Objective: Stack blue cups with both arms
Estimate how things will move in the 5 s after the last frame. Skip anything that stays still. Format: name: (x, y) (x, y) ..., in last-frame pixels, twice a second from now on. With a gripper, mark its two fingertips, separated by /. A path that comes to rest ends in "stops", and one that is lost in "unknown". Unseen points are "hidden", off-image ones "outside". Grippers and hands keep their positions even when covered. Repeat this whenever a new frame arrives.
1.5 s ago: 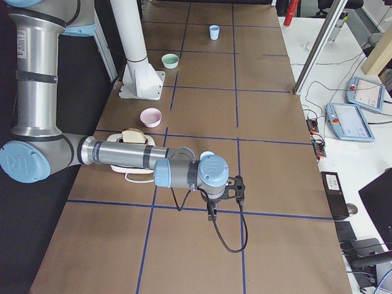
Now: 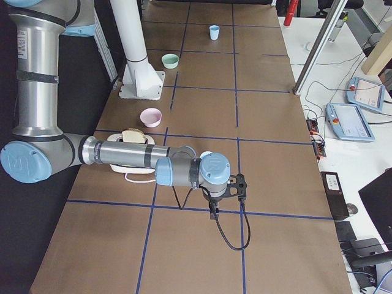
light blue cup: (214, 32) (214, 32) (214, 32) (214, 32) (214, 32) (214, 32) (214, 32) (215, 33) (217, 33) (217, 38) (214, 59)
robot's left gripper: outside outside (216, 7)/(216, 11) (214, 18)/(214, 22) (213, 22)/(213, 27) (213, 25)/(213, 30) (213, 27)/(213, 31) (213, 30)/(213, 31) (213, 28)/(213, 28) (215, 37)/(215, 37) (208, 59)/(208, 59)
robot's right gripper: (212, 190)/(214, 213) (213, 189)/(215, 212) (214, 189)/(215, 211) (214, 189)/(215, 211) (214, 189)/(215, 211) (215, 188)/(216, 211) (215, 188)/(216, 211) (215, 188)/(216, 211) (217, 186)/(219, 208) (220, 183)/(223, 205) (222, 181)/(226, 202)

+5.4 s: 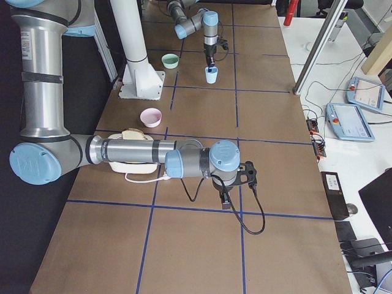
light blue cup: hidden hidden hidden hidden hidden hidden hidden (208, 162) (208, 162) (209, 155) (211, 142)
robot's left gripper: (209, 72)/(210, 72) (210, 78)/(210, 79) (209, 79)/(210, 80) (208, 73)/(210, 79) (207, 55)/(211, 61) (207, 37)/(210, 43) (207, 26)/(210, 32) stops
robot's right gripper: (221, 181)/(225, 203) (221, 181)/(224, 203) (221, 181)/(224, 203) (221, 182)/(225, 204) (223, 178)/(225, 200) (225, 162)/(226, 182) (219, 150)/(219, 168) (210, 155)/(210, 172) (207, 160)/(207, 177) (207, 162)/(207, 178) (207, 165)/(207, 166)

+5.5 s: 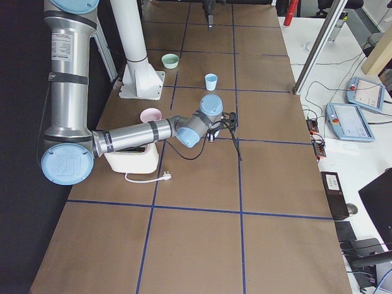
light blue cup: (213, 130) (217, 99) (219, 70) (211, 68) (209, 69) (209, 70) (210, 74) (211, 79) hidden hidden hidden
robot's left gripper: (207, 25)/(210, 31) (211, 19)/(211, 27) (216, 12)/(215, 20) (220, 7)/(218, 14) (221, 5)/(218, 13) (221, 5)/(218, 13) (220, 5)/(218, 13) (220, 5)/(218, 13) (220, 3)/(217, 10) outside/(219, 1) outside
robot's right gripper: (212, 135)/(212, 136) (222, 98)/(222, 99) (216, 73)/(216, 73) (207, 71)/(207, 72) (208, 73)/(208, 74) (209, 74)/(209, 74) (209, 73)/(209, 74) (211, 69)/(210, 77) (214, 71)/(213, 83) (221, 92)/(223, 104) (225, 133)/(231, 149)

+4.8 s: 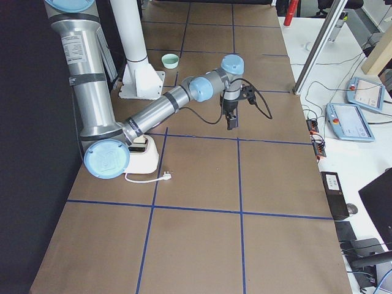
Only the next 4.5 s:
robot's right gripper: (224, 115)/(229, 130) (225, 155)/(229, 173) (225, 166)/(227, 186) (220, 181)/(221, 202) (220, 187)/(220, 209) (221, 188)/(220, 211) (220, 190)/(219, 212) stops

